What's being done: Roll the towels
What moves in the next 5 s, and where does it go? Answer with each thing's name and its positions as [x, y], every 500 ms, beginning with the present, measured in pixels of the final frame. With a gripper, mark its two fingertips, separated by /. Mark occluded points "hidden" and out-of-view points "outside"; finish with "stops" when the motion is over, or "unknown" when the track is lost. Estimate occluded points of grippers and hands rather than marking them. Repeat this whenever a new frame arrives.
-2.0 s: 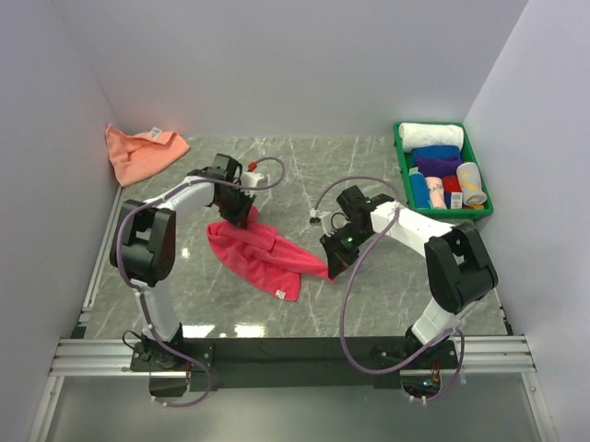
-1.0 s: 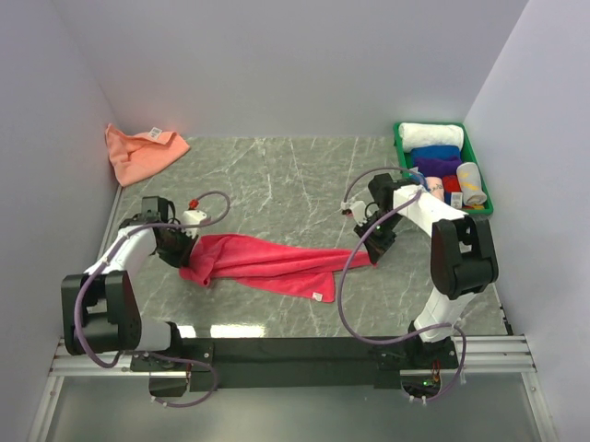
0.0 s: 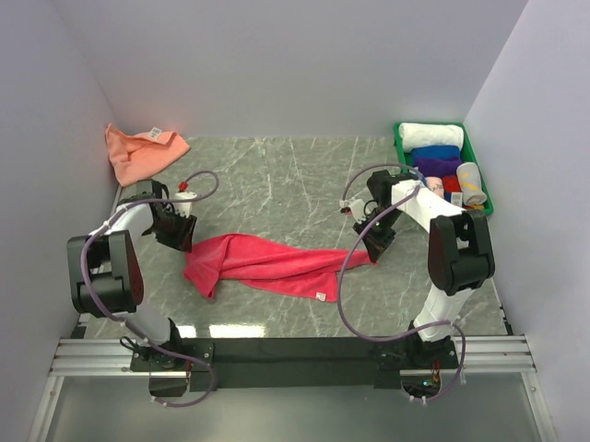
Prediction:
red towel: [271, 263] [270, 252] [265, 178] [271, 226] [267, 248] [267, 239] stops
robot's left gripper: [181, 246]/[191, 250] [187, 227]/[187, 227] [145, 150]/[145, 150] [132, 189]/[132, 189] [150, 201]/[150, 201] [169, 203]/[169, 203] [156, 187]/[169, 188] [157, 225]/[164, 227] [169, 265]/[173, 266] [168, 272]/[171, 272] [172, 280]/[172, 280]
robot's right gripper: [373, 261]/[373, 261] [372, 242]/[372, 242] [386, 183]/[386, 183] [410, 205]/[410, 205] [381, 210]/[381, 210] [366, 195]/[367, 195] [368, 188]/[378, 176] [372, 252]/[372, 252] [366, 263]/[366, 263] [372, 276]/[372, 276] [374, 277]/[374, 277]

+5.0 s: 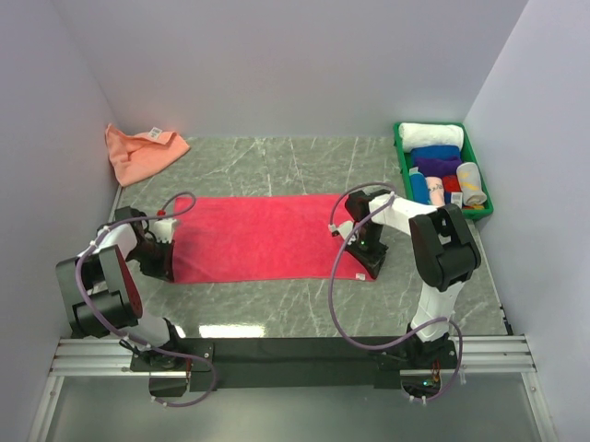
robot's left gripper: [172, 280]/[172, 280] [160, 288]/[161, 288] [152, 243]/[158, 244] [150, 202]/[156, 202] [159, 200]/[169, 201] [166, 198]/[176, 199] [170, 201]/[179, 202] [181, 204]/[188, 205] [181, 207]/[182, 207] [179, 189]/[179, 189] [164, 200]/[164, 200]
robot's right gripper: [374, 277]/[374, 277] [380, 286]/[381, 284] [364, 256]/[373, 247] [371, 192]/[379, 188] [370, 200]/[378, 196] [371, 207]/[374, 206] [371, 206]/[371, 206] [371, 206]/[371, 206] [370, 206]/[370, 206] [368, 190]/[368, 190] [371, 200]/[371, 200]

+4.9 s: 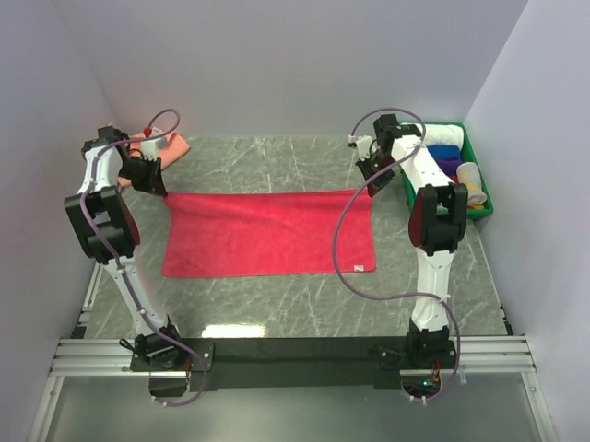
red towel: [270, 234] [269, 228] [269, 222] [268, 218] [268, 230] [268, 236] [268, 239] [268, 239] [266, 237] [262, 217] [262, 225]
robot's left gripper: [167, 195]/[167, 195] [158, 219]/[158, 219] [152, 195]/[152, 195] [162, 178]/[162, 178] [159, 204]/[159, 204] [157, 222]/[157, 222] [159, 243]/[159, 243] [159, 249]/[160, 250] [154, 227]/[154, 227] [151, 180]/[151, 180] [157, 194]/[157, 194]
robot's right gripper: [370, 196]/[370, 196] [375, 218]/[375, 218] [378, 188]/[378, 188] [378, 181]/[378, 181] [378, 207]/[378, 207] [379, 220]/[379, 220] [378, 240]/[378, 240] [378, 242]/[379, 242] [377, 224]/[377, 224] [374, 168]/[374, 168] [373, 198]/[373, 198]

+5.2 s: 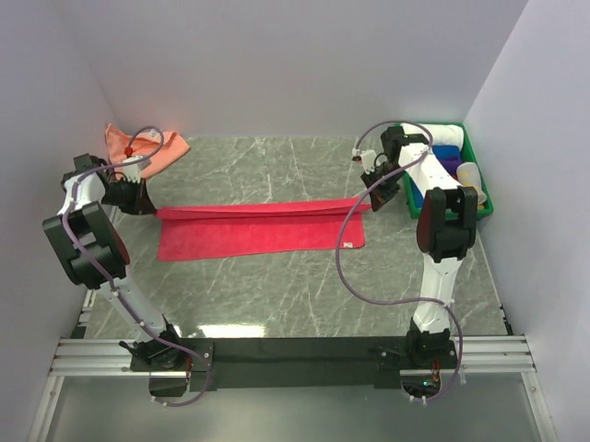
robot's left gripper: [156, 211]/[156, 211] [158, 230]/[158, 230] [158, 236]/[158, 236] [154, 236]/[154, 236] [155, 246]/[155, 246] [155, 248]/[155, 248] [155, 253]/[157, 254] [139, 229]/[148, 233] [153, 220]/[162, 222] [164, 223]/[167, 224] [166, 222]/[166, 222]
robot's right gripper: [374, 210]/[374, 210] [376, 227]/[376, 227] [375, 232]/[375, 232] [379, 236]/[379, 236] [373, 243]/[373, 243] [373, 239]/[373, 239] [372, 240]/[374, 239] [372, 218]/[379, 213] [359, 211]/[366, 206] [357, 218]/[359, 215] [362, 205]/[362, 205]

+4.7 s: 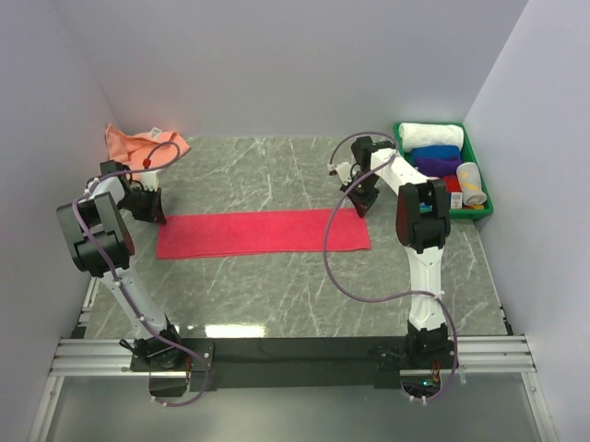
red towel: [263, 232] [264, 229] [265, 227] [265, 225] [264, 225] [282, 224] [282, 223] [273, 225] stops
robot's left gripper: [165, 222]/[165, 222] [164, 221]/[169, 222] [156, 206]/[165, 207] [160, 212]/[168, 211] [159, 210]/[168, 209] [155, 201]/[171, 200] [155, 201]/[177, 199] [156, 204]/[178, 200] [155, 206]/[178, 201] [155, 206]/[177, 202] [176, 205]/[200, 206]
robot's right gripper: [362, 216]/[362, 216] [360, 203]/[366, 198] [364, 210]/[379, 209] [353, 216]/[365, 216] [355, 220]/[355, 220] [381, 219]/[381, 219] [356, 212]/[356, 212] [317, 216]/[317, 216] [307, 218]/[307, 218] [294, 220]/[305, 219] [311, 192]/[313, 192]

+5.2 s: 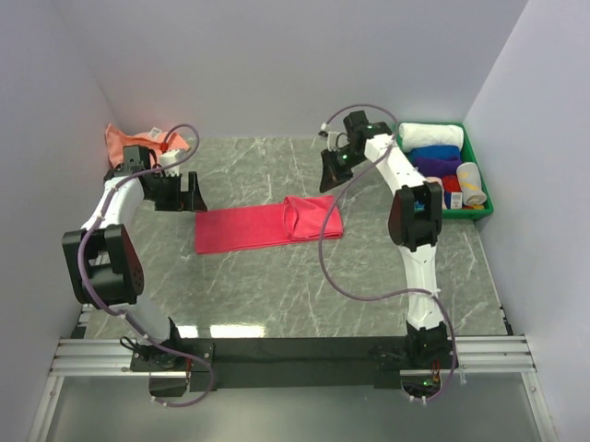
red towel: [269, 225] [268, 225] [267, 225] [265, 224] [253, 223] [258, 223] [257, 223] [261, 222] stops
robot's left gripper: [183, 209]/[206, 209] [187, 211]/[211, 212] [207, 226]/[221, 227] [215, 228]/[218, 229] [224, 185]/[233, 187] [223, 189]/[232, 190] [232, 196]/[239, 197] [245, 186]/[265, 190] [230, 197]/[241, 210] [259, 263]/[260, 282] [267, 269]/[266, 285]
robot's right gripper: [320, 192]/[320, 192] [289, 225]/[289, 225] [287, 214]/[289, 213] [333, 216]/[333, 215] [306, 271]/[307, 271] [311, 249]/[312, 248] [300, 263]/[301, 262] [291, 267]/[294, 266] [277, 232]/[279, 231] [273, 242]/[275, 241] [273, 242]/[275, 242]

